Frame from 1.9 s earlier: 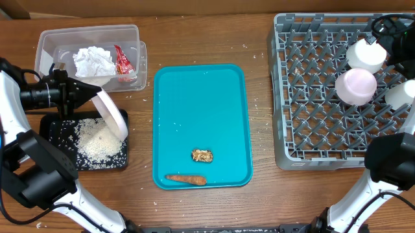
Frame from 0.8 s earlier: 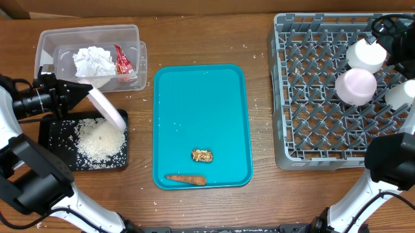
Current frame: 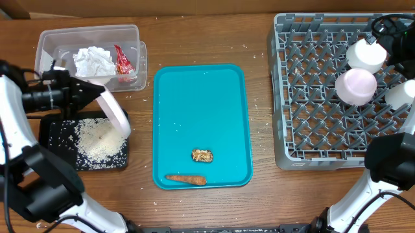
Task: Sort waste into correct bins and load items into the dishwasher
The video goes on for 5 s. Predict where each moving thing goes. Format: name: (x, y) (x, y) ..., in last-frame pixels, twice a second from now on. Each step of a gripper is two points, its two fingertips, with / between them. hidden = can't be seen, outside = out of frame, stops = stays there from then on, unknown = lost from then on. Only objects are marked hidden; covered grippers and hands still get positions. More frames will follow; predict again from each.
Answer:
pale pink plate: (112, 111) (144, 100) (177, 90) (202, 85) (196, 102) (194, 111) (189, 111) stops
robot's left gripper: (106, 89)/(106, 89) (157, 94)/(157, 94) (204, 90)/(205, 90) (222, 95)/(222, 95) (213, 103)/(225, 108) (204, 77)/(215, 80) (114, 58)/(145, 45) (100, 62)/(130, 45) stops
robot's right gripper: (369, 43)/(397, 67) (369, 43)/(396, 67) (369, 43)/(396, 67) (369, 43)/(396, 67) (369, 43)/(396, 67) (369, 43)/(396, 67) (361, 40)/(387, 65) (267, 43)/(294, 53) (199, 67)/(229, 61) (203, 100)/(222, 99) (205, 105)/(218, 104)

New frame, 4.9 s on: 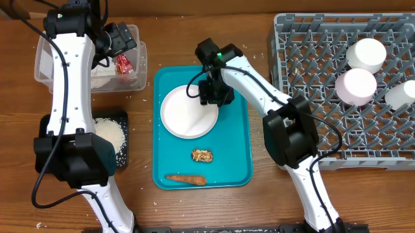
pale pink plate: (189, 111) (195, 106) (222, 87) (306, 32) (326, 24) (316, 31) (316, 38) (313, 43) stops
robot's left gripper: (100, 62)/(130, 45) (100, 62)/(130, 45) (100, 62)/(130, 45) (100, 62)/(130, 45) (100, 62)/(130, 45) (100, 62)/(130, 45) (100, 62)/(130, 45) (100, 62)/(130, 45) (100, 62)/(130, 45) (100, 62)/(130, 45) (113, 61)/(141, 43)
robot's right gripper: (204, 105)/(217, 104) (214, 108)/(216, 108) (247, 83)/(247, 83) (344, 43)/(345, 43) (362, 32)/(362, 32) (348, 40)/(348, 40) (345, 43)/(346, 43) (307, 46)/(330, 47) (298, 30)/(335, 42) (350, 38)/(384, 60) (406, 46)/outside

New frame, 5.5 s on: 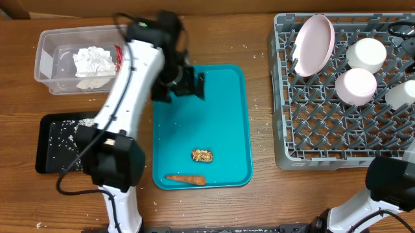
golden brown food chunk: (202, 155) (202, 155) (202, 155) (202, 155) (201, 155) (190, 147) (163, 127) (135, 115) (101, 132) stops
robot's left gripper: (171, 101)/(203, 98) (179, 140)/(210, 143) (189, 160)/(218, 167) (186, 155)/(215, 161) (187, 157)/(211, 161) (189, 156)/(210, 160) (173, 134)/(195, 134) (115, 125)/(137, 116) (88, 136)/(109, 120) (115, 131)/(141, 118) (173, 144)/(203, 146)

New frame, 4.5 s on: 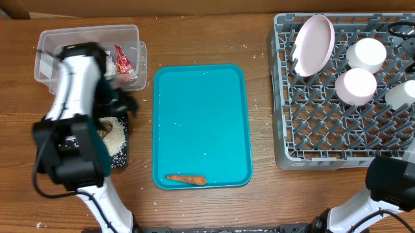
orange carrot: (187, 179) (187, 179) (187, 179) (187, 179) (187, 180) (187, 181) hidden (186, 144) stops
robot's left gripper: (115, 131)/(141, 118) (173, 144)/(203, 146) (161, 157)/(194, 157) (163, 180)/(191, 179) (178, 183)/(179, 183) (184, 186)/(184, 186) (183, 167)/(183, 167) (178, 136)/(182, 136) (180, 144)/(196, 139) (179, 152)/(195, 145) (178, 148)/(187, 143)

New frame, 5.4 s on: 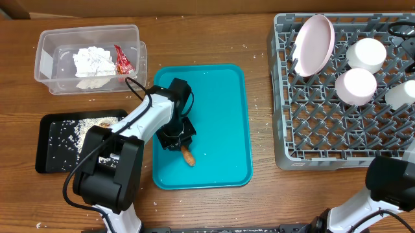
orange carrot: (184, 150) (152, 129) (106, 132) (92, 134) (98, 145) (104, 152) (104, 152) hidden hidden hidden (104, 152)
robot's left gripper: (181, 150)/(185, 147) (148, 128)/(153, 125) (96, 135)/(100, 131) (89, 135)/(93, 129) (91, 144)/(97, 135) (86, 135)/(94, 123) (104, 171)/(128, 143) (109, 188)/(131, 157) (124, 129)/(158, 125) (131, 122)/(165, 129) (126, 131)/(161, 137)

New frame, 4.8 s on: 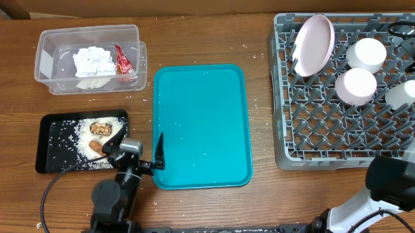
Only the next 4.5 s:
robot's right gripper: (406, 46)/outside (406, 46)/outside (406, 46)/outside (406, 46)/outside (406, 46)/outside (413, 23)/outside outside (343, 88)/(371, 104) (328, 111)/(356, 122) (319, 115)/(346, 124)

